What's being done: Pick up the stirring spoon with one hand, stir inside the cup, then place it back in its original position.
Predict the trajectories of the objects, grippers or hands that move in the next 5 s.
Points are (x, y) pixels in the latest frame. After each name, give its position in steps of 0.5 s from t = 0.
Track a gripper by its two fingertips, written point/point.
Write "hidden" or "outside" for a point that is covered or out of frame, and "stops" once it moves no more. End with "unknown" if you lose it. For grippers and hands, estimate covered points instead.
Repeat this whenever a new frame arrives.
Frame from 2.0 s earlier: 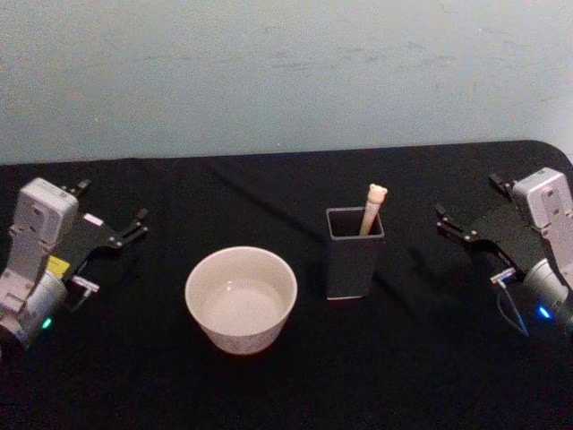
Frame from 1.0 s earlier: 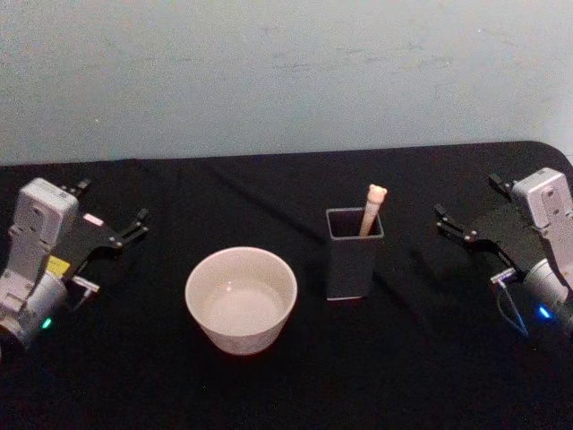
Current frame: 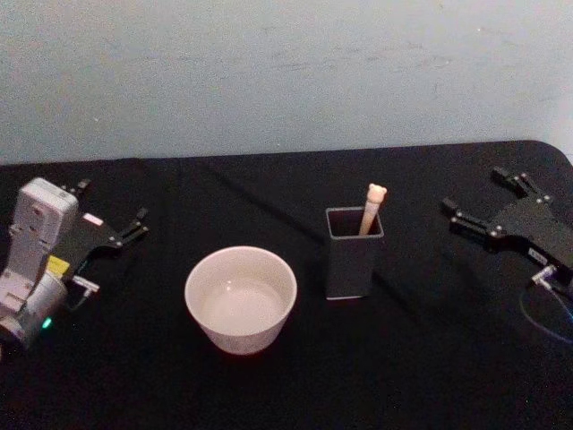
metal spoon with cream handle: (361, 237) (361, 237) (361, 237) (361, 237) (361, 237) (361, 237) (361, 237) (363, 237) (364, 233) (365, 215) (364, 186)
robot's right gripper: (448, 204)/(496, 173) (400, 224)/(442, 191) (364, 218)/(403, 190) (355, 207)/(395, 181) (355, 206)/(395, 181) (359, 203)/(391, 183) (370, 197)/(382, 189) (372, 196)/(381, 190) (371, 194)/(380, 188) (378, 172)/(386, 167) (389, 129)/(398, 124)

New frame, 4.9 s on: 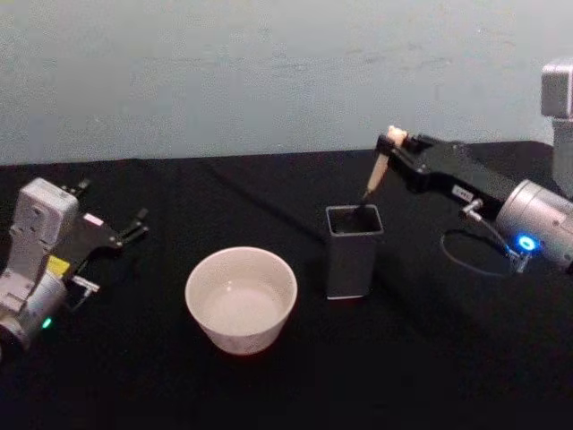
metal spoon with cream handle: (369, 189) (345, 172) (310, 175) (269, 232) (246, 267) (230, 264) (246, 241) (271, 260) (249, 286) (227, 267) (246, 245)
robot's right gripper: (386, 139)/(395, 134) (387, 94)/(397, 90) (325, 125)/(334, 120) (275, 189)/(284, 181) (247, 228)/(255, 219) (223, 223)/(232, 215) (246, 195)/(255, 188) (276, 212)/(284, 205) (253, 253)/(260, 244) (220, 228)/(229, 219) (244, 199)/(253, 192)

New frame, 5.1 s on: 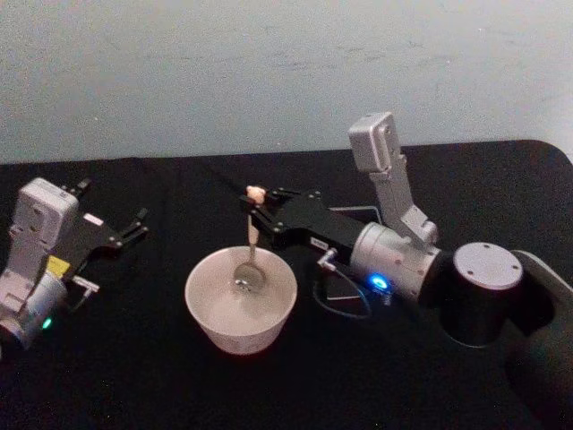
metal spoon with cream handle: (252, 241) (249, 267) (249, 262) (251, 237) (268, 258) (249, 276) (249, 278) (257, 277) (264, 277) (246, 262) (228, 246)
robot's right gripper: (249, 199)/(258, 192) (257, 227)/(265, 218) (226, 228)/(235, 219) (237, 188)/(246, 181) (269, 215)/(277, 207) (246, 237)/(254, 228) (223, 216)/(232, 207) (250, 201)/(259, 194) (258, 236)/(266, 227) (225, 238)/(233, 229) (220, 204)/(230, 196)

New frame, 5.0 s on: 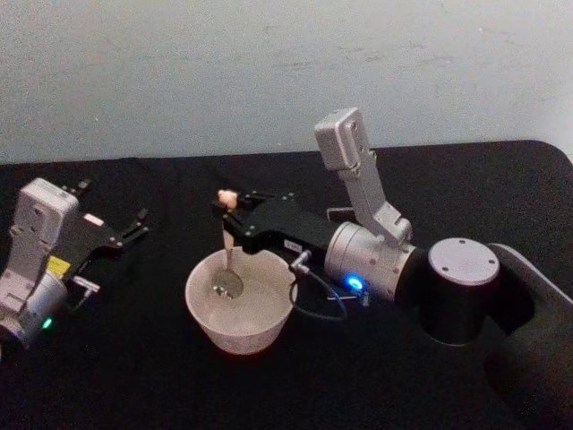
metal spoon with cream handle: (228, 246) (259, 257) (261, 254) (283, 197) (341, 167) (382, 156) (373, 184) (367, 211) (366, 220) (364, 230) (362, 235)
robot's right gripper: (220, 204)/(230, 196) (251, 215)/(260, 207) (259, 208)/(268, 201) (291, 148)/(300, 144) (361, 100)/(370, 99) (403, 105)/(412, 104) (391, 135)/(400, 133) (381, 163)/(390, 161) (377, 180)/(386, 178) (374, 191)/(383, 188) (374, 191)/(383, 188)

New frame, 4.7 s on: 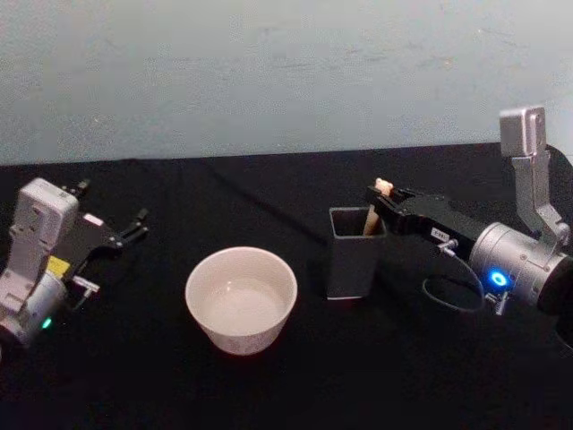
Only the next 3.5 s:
robot's right gripper: (374, 192)/(383, 189) (374, 191)/(384, 188) (363, 192)/(390, 184) (360, 183)/(402, 170) (428, 127)/(481, 123) (427, 219)/(480, 208) stops

